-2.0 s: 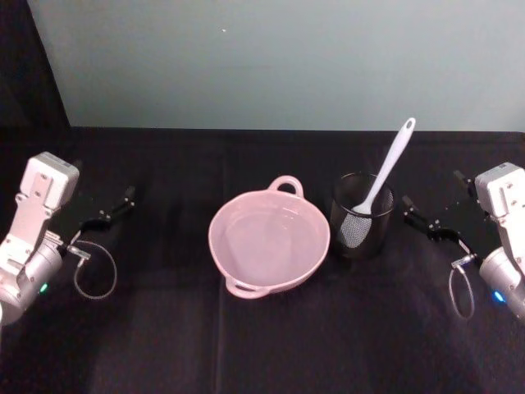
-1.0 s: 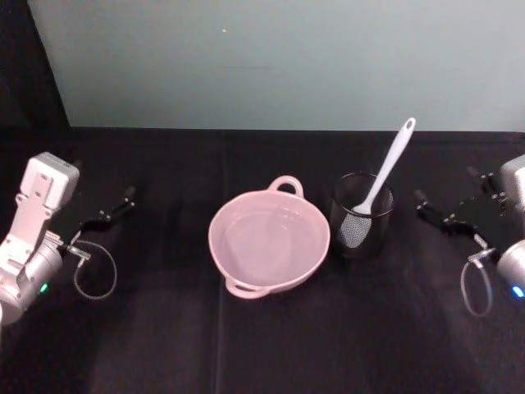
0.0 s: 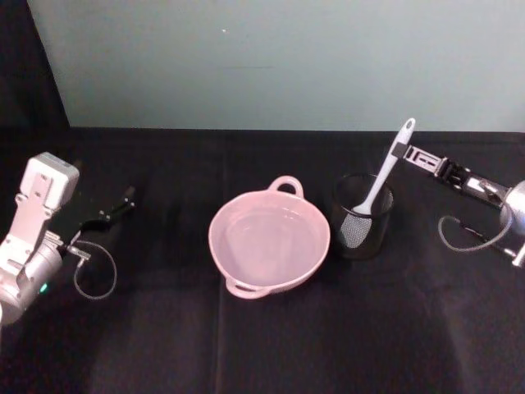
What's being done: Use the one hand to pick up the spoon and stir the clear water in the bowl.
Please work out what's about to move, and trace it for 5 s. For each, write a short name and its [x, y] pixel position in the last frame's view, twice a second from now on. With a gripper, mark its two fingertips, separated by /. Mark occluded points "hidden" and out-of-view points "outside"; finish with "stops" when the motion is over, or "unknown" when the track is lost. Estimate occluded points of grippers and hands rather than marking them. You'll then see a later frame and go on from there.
white silicone spatula: [376, 189] [376, 189] [376, 189] [375, 188] [374, 188] [373, 173] [373, 134] [340, 131] [275, 175] [269, 190] [252, 205]
robot's right gripper: [394, 150]/[421, 166] [381, 145]/[409, 154] [380, 146]/[407, 154] [385, 147]/[401, 151] [394, 150]/[397, 151] [403, 136]/[407, 136] [427, 84]/[431, 81] [328, 87]/[332, 82] [276, 137]/[279, 131] [273, 164]/[276, 159] [244, 178]/[248, 173]

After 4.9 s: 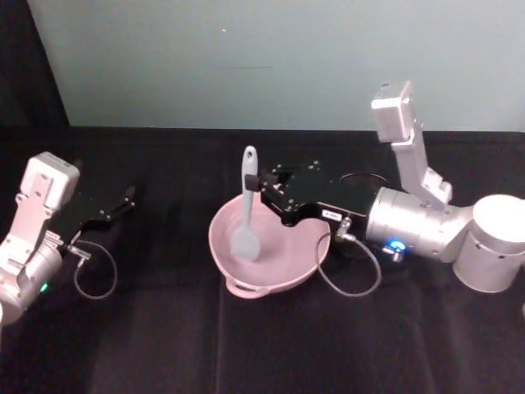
white silicone spatula: [247, 209] [272, 189] [286, 194] [255, 209] [269, 186] [290, 200] [248, 218] [276, 189] [284, 205] [259, 204] [277, 181]
robot's right gripper: [248, 182]/[251, 176] [262, 150]/[266, 145] [290, 168]/[294, 162] [254, 190]/[258, 185] [262, 160]/[267, 155] [291, 176]/[295, 171] [249, 194]/[254, 188] [270, 162]/[275, 157] [293, 178]/[298, 173] [255, 189]/[260, 184] [282, 152]/[287, 147]

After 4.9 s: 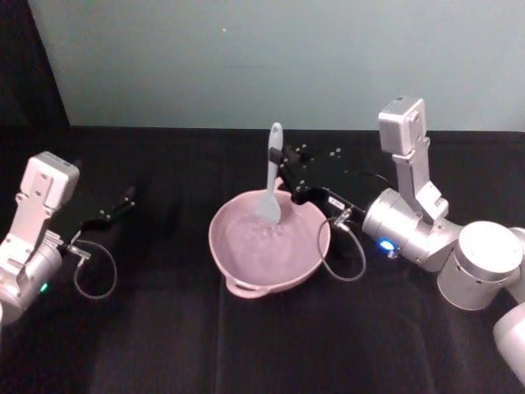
white silicone spatula: [272, 179] [297, 191] [266, 198] [249, 207] [256, 219] [262, 220] [273, 190] [291, 200] [262, 197] [253, 205] [256, 219]
robot's right gripper: [271, 155]/[276, 150] [298, 169]/[303, 164] [249, 198]/[253, 193] [267, 158]/[272, 155] [296, 179]/[301, 174] [254, 197]/[259, 192] [275, 160]/[281, 156] [295, 185]/[300, 181] [253, 191]/[258, 187] [276, 151]/[282, 147] [294, 179]/[300, 174]

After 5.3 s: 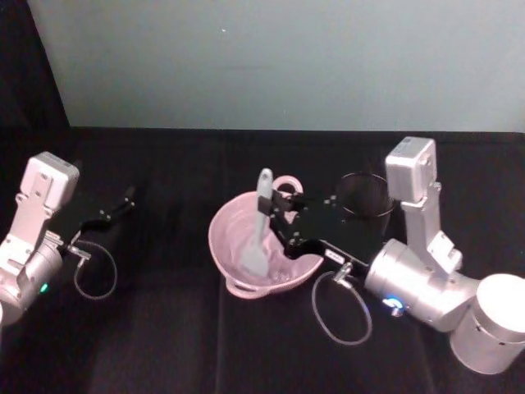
white silicone spatula: [258, 228] [258, 198] [290, 188] [266, 216] [248, 208] [272, 190] [290, 182] [333, 149] [383, 134] [389, 157] [379, 180]
robot's right gripper: [261, 203]/[266, 198] [253, 171]/[259, 167] [299, 160]/[305, 156] [276, 203]/[281, 199] [249, 185]/[254, 180] [278, 169]/[283, 164] [294, 159]/[299, 156] [351, 107]/[357, 105] [423, 89]/[428, 89] [421, 116]/[425, 116] [405, 146]/[410, 147]

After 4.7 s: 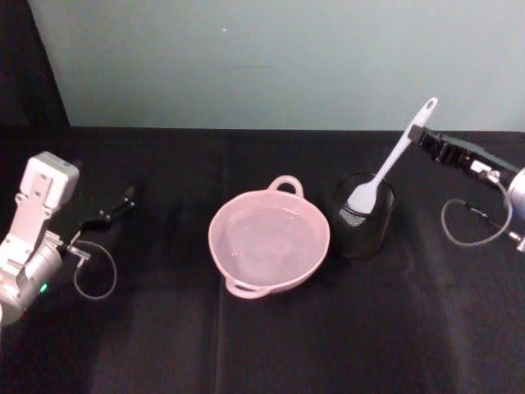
white silicone spatula: [382, 170] [377, 187] [377, 191] [374, 190] [372, 189] stops
robot's right gripper: [412, 133]/[416, 134] [403, 152]/[407, 152] [401, 157]/[405, 157] [399, 156]/[403, 156] [394, 150]/[398, 150] [391, 153]/[395, 153] [385, 153]/[397, 153] [378, 153]/[403, 153] [402, 167]/[442, 152] [465, 167]/[515, 152] [479, 169]/outside

